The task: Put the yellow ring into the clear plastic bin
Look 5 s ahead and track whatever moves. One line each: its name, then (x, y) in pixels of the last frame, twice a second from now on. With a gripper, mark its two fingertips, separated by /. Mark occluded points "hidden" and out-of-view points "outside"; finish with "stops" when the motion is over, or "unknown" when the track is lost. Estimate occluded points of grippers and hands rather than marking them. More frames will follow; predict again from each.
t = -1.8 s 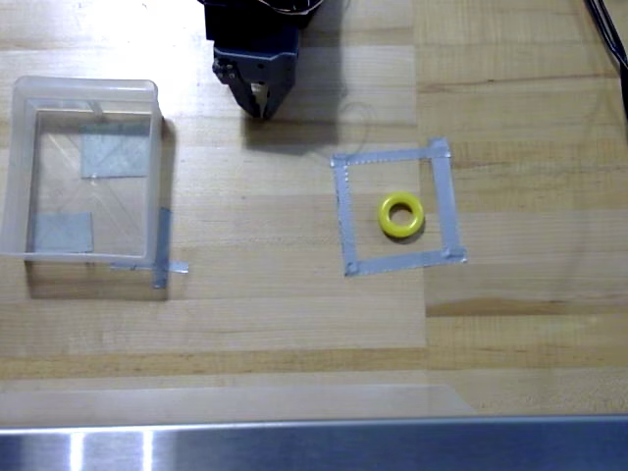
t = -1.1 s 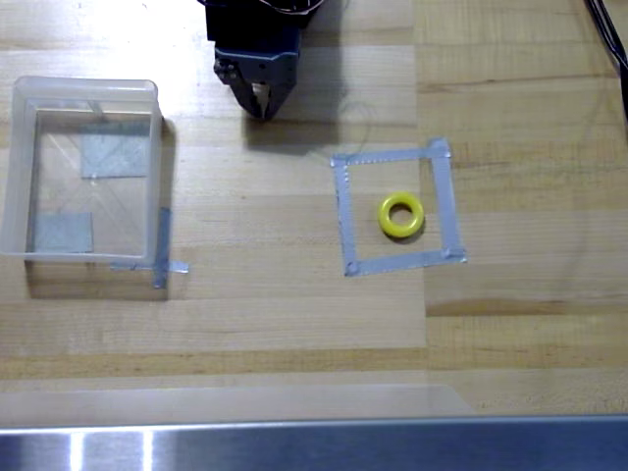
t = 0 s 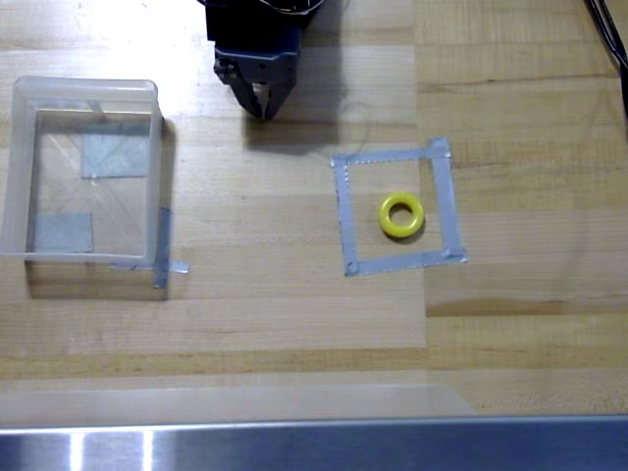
yellow ring: (400, 215) (400, 215) (400, 215) (400, 215) (400, 215) (400, 215) (401, 213) (401, 211) (408, 211) (410, 204) (321, 201)
gripper: (266, 111)/(266, 111) (279, 134)/(279, 134) (337, 150)/(337, 150) (410, 209)/(408, 210) (411, 205)/(375, 214) (395, 208)/(357, 215) (393, 212)/(356, 219) (395, 212)/(356, 218) (401, 220)/(393, 221) (398, 219)/(392, 220) (372, 213)/(367, 213)

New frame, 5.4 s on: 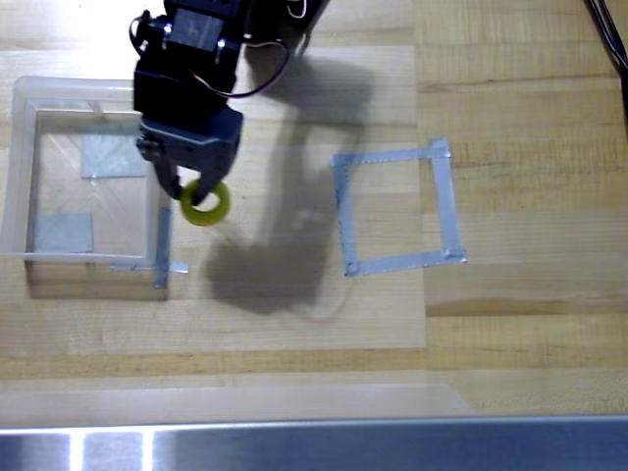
yellow ring: (205, 201) (152, 186) (98, 170) (76, 164) stops
gripper: (204, 212)/(198, 210) (93, 155)/(88, 152) (71, 173)/(66, 169) (67, 172)/(54, 162) (71, 171)/(45, 149) (53, 187)/(27, 167) (179, 175)/(177, 175) (227, 138)/(225, 138) (254, 131)/(252, 131) (267, 115)/(265, 115) (267, 114)/(265, 113)

